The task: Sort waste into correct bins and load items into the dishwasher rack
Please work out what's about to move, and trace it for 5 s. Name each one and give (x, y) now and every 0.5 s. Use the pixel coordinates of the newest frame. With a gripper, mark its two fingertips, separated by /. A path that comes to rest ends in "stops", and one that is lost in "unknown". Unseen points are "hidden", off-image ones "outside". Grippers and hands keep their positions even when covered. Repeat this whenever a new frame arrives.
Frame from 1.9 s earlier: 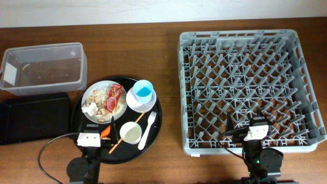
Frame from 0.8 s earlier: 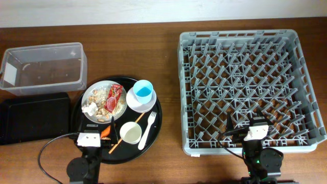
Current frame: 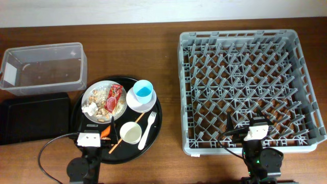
red snack wrapper: (113, 98) (113, 98) (113, 98) (113, 98) (113, 98) (115, 96) (76, 66) (61, 62) (68, 73) stops
robot's left gripper: (83, 116)/(111, 117) (82, 118)/(111, 118) (78, 109)/(108, 109) (94, 99)/(118, 96) (104, 107)/(117, 104) (105, 108)/(112, 106) (87, 75)/(87, 75) (41, 76)/(57, 66) (74, 119)/(90, 107) (82, 110)/(96, 102) (90, 108)/(90, 108)
robot's right gripper: (229, 112)/(256, 109) (229, 117)/(256, 115) (226, 106)/(253, 103) (221, 111)/(246, 109) (220, 115)/(244, 114) (220, 115)/(244, 114) (221, 115)/(246, 114) stops

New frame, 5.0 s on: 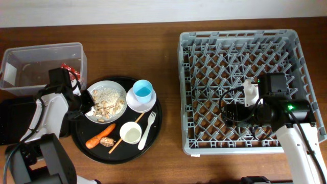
crumpled white tissue: (89, 109) hidden hidden hidden hidden (74, 78) (74, 78) (74, 78) (74, 78) (74, 78) hidden
light blue cup: (143, 91) (143, 91) (143, 91) (144, 91) (144, 92) (145, 93) (173, 82) (188, 81) (190, 81) (203, 82) (272, 104)
robot's left gripper: (90, 108)/(90, 108) (55, 57)/(55, 57) (47, 65)/(65, 56) (60, 90)/(77, 82) (117, 79)/(132, 77) (136, 91)/(136, 91) (156, 64)/(156, 64) (184, 77)/(184, 77) (184, 77)/(184, 77) (166, 79)/(171, 79) (109, 82)/(117, 81)
robot's right gripper: (222, 116)/(248, 116) (222, 116)/(248, 116) (223, 118)/(248, 117) (223, 118)/(248, 117) (223, 118)/(248, 117) (223, 118)/(248, 117) (198, 94)/(211, 82) (197, 97)/(200, 86) (196, 96)/(198, 86) (199, 91)/(206, 85) (280, 106)/(295, 114)

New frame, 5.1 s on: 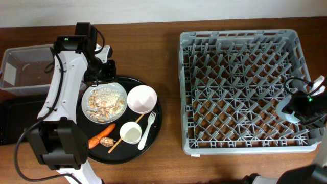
light blue cup: (289, 110) (285, 118) (285, 118) (284, 118) (283, 118) hidden hidden hidden (286, 117) stops
cream cup: (131, 133) (131, 133) (131, 133) (130, 132) (155, 75) (170, 82) (192, 88) (243, 90) (294, 91) (290, 91) (291, 91)
robot's left gripper: (109, 82)/(116, 81) (109, 82)/(116, 81) (101, 106)/(114, 105) (119, 131)/(121, 131) (142, 75)/(142, 75) (170, 85)/(170, 85) (157, 79)/(161, 79) (115, 105)/(126, 103) (115, 105)/(126, 104) (113, 105)/(127, 104) (69, 121)/(87, 109)
robot's right gripper: (284, 111)/(298, 120) (279, 111)/(304, 127) (231, 97)/(253, 101) (228, 99)/(251, 101) (214, 94)/(228, 89) (183, 98)/(184, 85) (188, 92)/(195, 84) (289, 78)/(302, 86) (292, 83)/(313, 100) (255, 73)/(275, 84) (148, 98)/(166, 91)

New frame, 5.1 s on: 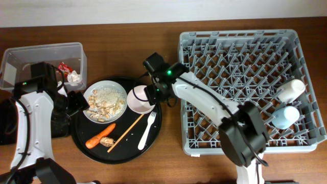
pale pink bowl: (142, 100) (164, 92) (230, 70) (296, 48) hidden hidden hidden hidden hidden hidden hidden
robot's left gripper: (69, 122)/(87, 109) (69, 122)/(87, 109) (69, 121)/(87, 109) (69, 121)/(87, 109) (69, 122)/(87, 109) (69, 121)/(87, 108) (89, 107)/(108, 100) (126, 97)/(144, 97) (126, 99)/(143, 99) (128, 102)/(133, 102) (127, 100)/(127, 100)
robot's right gripper: (150, 99)/(164, 93) (155, 97)/(156, 97) (220, 39)/(220, 39) (305, 48)/(305, 48) (258, 54)/(261, 54) (240, 53)/(267, 57) (197, 87)/(222, 83) (213, 86)/(239, 84) stops

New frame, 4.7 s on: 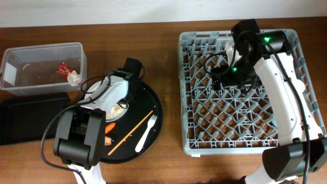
grey plate: (106, 101) (103, 103) (86, 108) (60, 110) (39, 108) (41, 102) (43, 88) (42, 91) (34, 94) (61, 96) (108, 105)
rice and peanut shell scraps: (107, 102) (105, 104) (88, 109) (61, 113) (38, 116) (39, 119) (42, 117) stops
robot's left gripper: (129, 101)/(129, 101) (126, 102)/(126, 102) (121, 102)/(121, 102) (77, 98)/(77, 98) (56, 90)/(56, 90) (47, 85)/(47, 85) (48, 81)/(48, 81) (42, 79)/(42, 79) (23, 92)/(23, 92) (28, 88)/(28, 88) (125, 100)/(125, 100)

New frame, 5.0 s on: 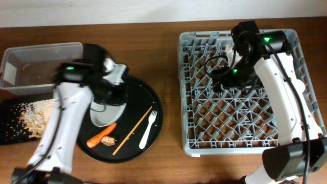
grey plate: (108, 105) (121, 108) (131, 111) (128, 110) (136, 90) (180, 59) (222, 56) (207, 66) stops
robot's left gripper: (125, 100)/(125, 100) (139, 112)/(157, 117) (56, 102)/(80, 91) (54, 102)/(78, 91) (54, 102)/(78, 91) (54, 102)/(78, 91) (54, 102)/(78, 91) (54, 102)/(78, 91) (71, 112)/(94, 103) (67, 112)/(90, 103) (67, 112)/(90, 103)
robot's right gripper: (214, 91)/(241, 89) (214, 91)/(241, 89) (147, 101)/(169, 90) (142, 116)/(156, 111) (148, 107)/(148, 107) (249, 36)/(249, 36) (227, 59)/(227, 59) (178, 74)/(203, 72) (156, 100)/(183, 97) (138, 120)/(161, 119) (143, 118)/(158, 119)

